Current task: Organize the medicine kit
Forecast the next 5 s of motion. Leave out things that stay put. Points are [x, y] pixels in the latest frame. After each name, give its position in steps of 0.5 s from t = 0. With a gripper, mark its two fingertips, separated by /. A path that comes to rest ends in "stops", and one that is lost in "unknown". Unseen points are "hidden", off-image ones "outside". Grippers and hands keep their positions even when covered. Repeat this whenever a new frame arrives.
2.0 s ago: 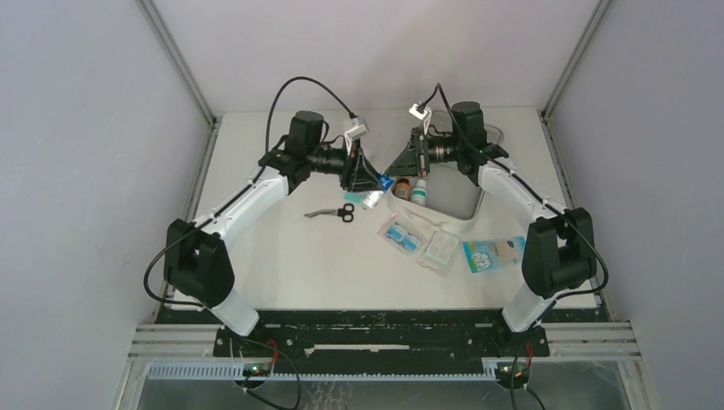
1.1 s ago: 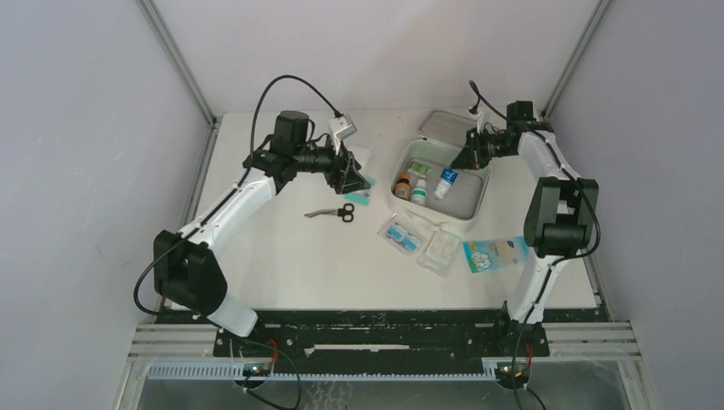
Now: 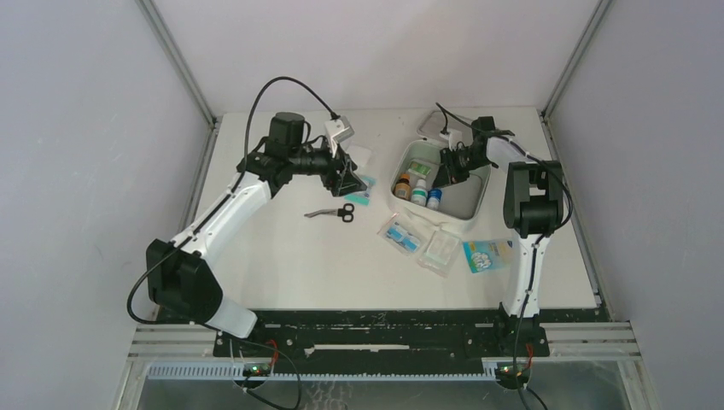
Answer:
white gauze packet: [358, 156] [358, 156] [358, 156] [358, 156] [358, 156] [358, 156] [362, 157] [366, 158] [366, 144] [369, 153] [376, 168]
robot's left gripper: [358, 169]/[367, 187] [352, 166]/[363, 186] [332, 162]/[351, 183] [312, 162]/[335, 181] [331, 152]/[352, 157] [341, 155]/[357, 154] [349, 157]/[356, 156] [354, 158]/[354, 158] [354, 143]/[354, 143] [353, 145]/[353, 145] [367, 161]/[367, 161]
robot's right gripper: [433, 187]/[435, 187] [432, 182]/[444, 179] [438, 174]/[457, 162] [436, 222]/[450, 202] [434, 215]/[449, 197] [439, 214]/[454, 198] [440, 213]/[455, 197] [442, 212]/[456, 197] [441, 205]/[456, 190] [423, 177]/[439, 162] [390, 180]/[401, 170]

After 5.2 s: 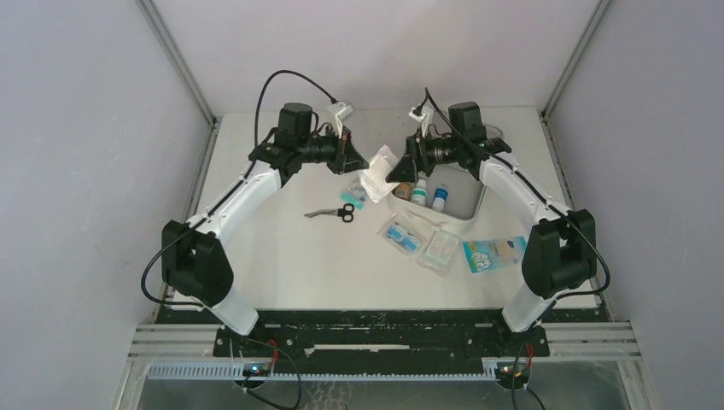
white gauze packet: [379, 173] [403, 166] [429, 155] [445, 158] hidden hidden hidden hidden [455, 206] stops
robot's left gripper: [369, 165]/[369, 165] [369, 167]/[369, 167] [349, 157]/[363, 169] [316, 141]/[339, 154] [310, 139]/[334, 154] stops
robot's right gripper: [388, 178]/[396, 170] [394, 173]/[395, 172] [437, 157]/[438, 157] [461, 156]/[462, 156] [457, 175]/[458, 175] [461, 188]/[462, 187] [460, 198]/[460, 195] [460, 207]/[463, 193] [461, 202]/[467, 188] [448, 200]/[455, 189] [449, 202]/[455, 193]

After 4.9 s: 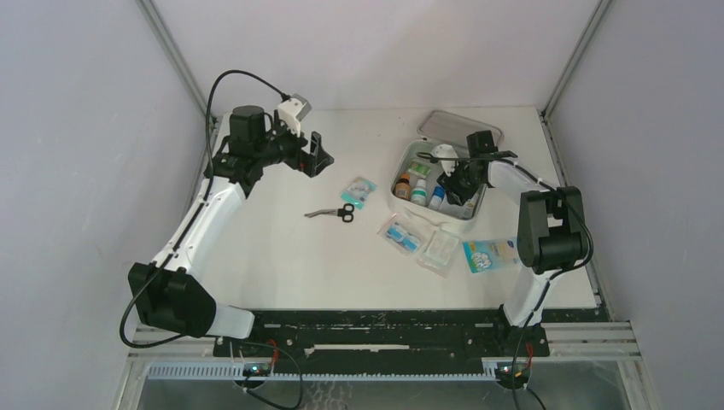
robot's left gripper: [309, 143]/[333, 159] [308, 142]/[332, 158] [304, 149]/[328, 167] [309, 176]/[323, 200] [312, 191]/[318, 217] [318, 198]/[318, 224] [324, 198]/[322, 218] [325, 204]/[323, 217] [324, 211]/[323, 217] stops
robot's right gripper: [449, 202]/[456, 193] [447, 212]/[454, 203] [445, 194]/[458, 177] [438, 190]/[453, 173] [436, 192]/[452, 177] [441, 196]/[458, 181] [444, 195]/[462, 181] [444, 195]/[461, 181] [444, 195]/[461, 181] [443, 194]/[459, 181] [425, 190]/[438, 180]

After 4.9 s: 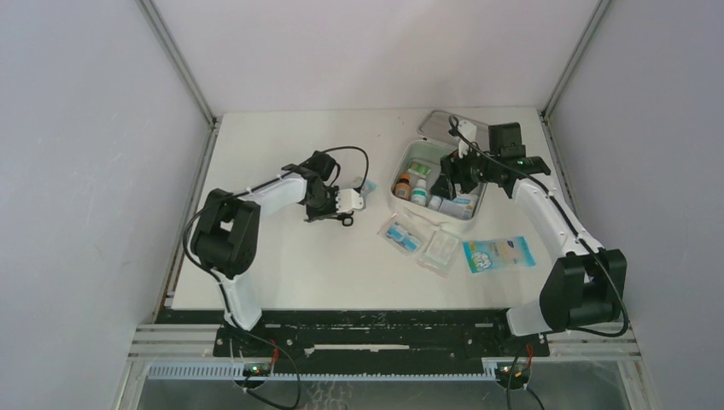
black-handled scissors: [331, 216] [337, 208] [348, 205] [351, 204] [356, 200] [396, 173] [458, 156] [457, 168] [454, 174] stops
robot's left gripper: [323, 216]/[323, 218] [326, 206]/[327, 209] [338, 206]/[339, 209] [340, 206]/[340, 208] [341, 202]/[341, 205] [330, 177]/[342, 206] [326, 171]/[340, 201] stops
robot's right gripper: [430, 191]/[444, 181] [397, 193]/[408, 187] [367, 197]/[375, 195] [361, 199]/[364, 199] [363, 198]/[363, 198] [400, 170]/[401, 170] [458, 158]/[459, 158] [466, 171]/[466, 172] [465, 173]/[466, 174] stops

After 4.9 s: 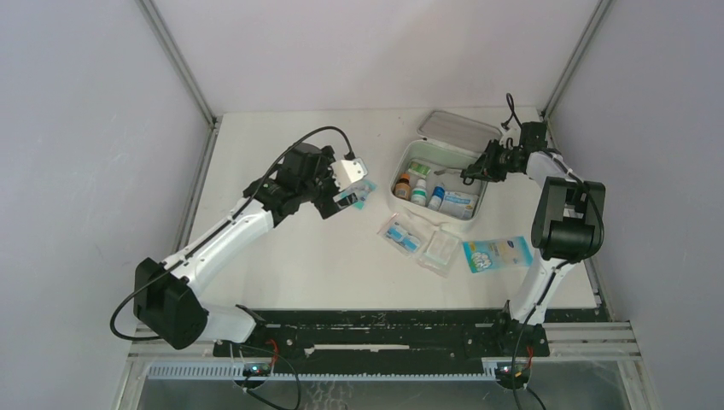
robot's left gripper: [327, 171]/[342, 201] [328, 171]/[343, 202] [328, 171]/[343, 202] [315, 162]/[335, 190] [304, 161]/[329, 185] [303, 162]/[328, 186] [304, 164]/[328, 189] [305, 166]/[329, 191] [306, 167]/[329, 191] [297, 163]/[323, 185] [285, 160]/[313, 178]
robot's right gripper: [466, 173]/[469, 175] [471, 174]/[477, 177] [479, 164]/[488, 166] [480, 161]/[498, 159] [477, 209]/[505, 193] [486, 256]/[507, 232] [484, 270]/[498, 249] [474, 269]/[483, 253] [459, 260]/[470, 241] [423, 253]/[430, 232] [399, 248]/[408, 231]

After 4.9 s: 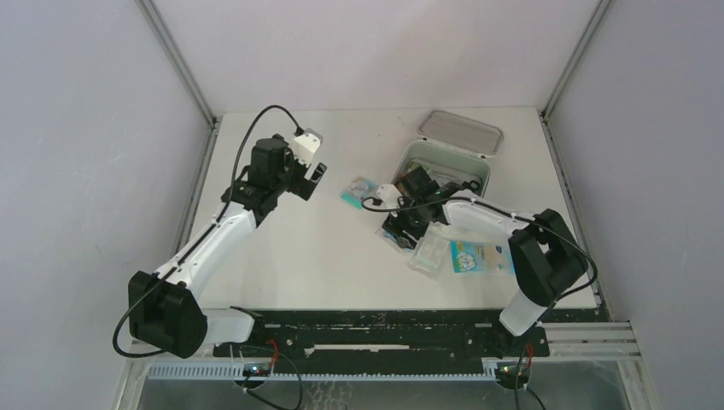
clear bag of blue wipes: [399, 236] [399, 236] [396, 239] [393, 232] [426, 185] [433, 192] [446, 199] [450, 203] stops
robot's left gripper: [285, 160]/[313, 179] [284, 159]/[313, 178] [283, 159]/[312, 177] [282, 159]/[311, 176] [281, 158]/[310, 176] [282, 158]/[310, 177] [283, 158]/[312, 177] [284, 159]/[312, 178] [284, 159]/[312, 178] [291, 163]/[317, 182] [325, 170]/[347, 183]
robot's right gripper: [400, 246]/[408, 229] [402, 250]/[409, 237] [403, 243]/[404, 240] [399, 233]/[399, 232] [435, 184]/[436, 184] [441, 191]/[441, 190] [458, 199]/[459, 197] [457, 208]/[461, 196] [449, 207]/[451, 201] [445, 214]/[452, 200] [446, 193]/[456, 179]

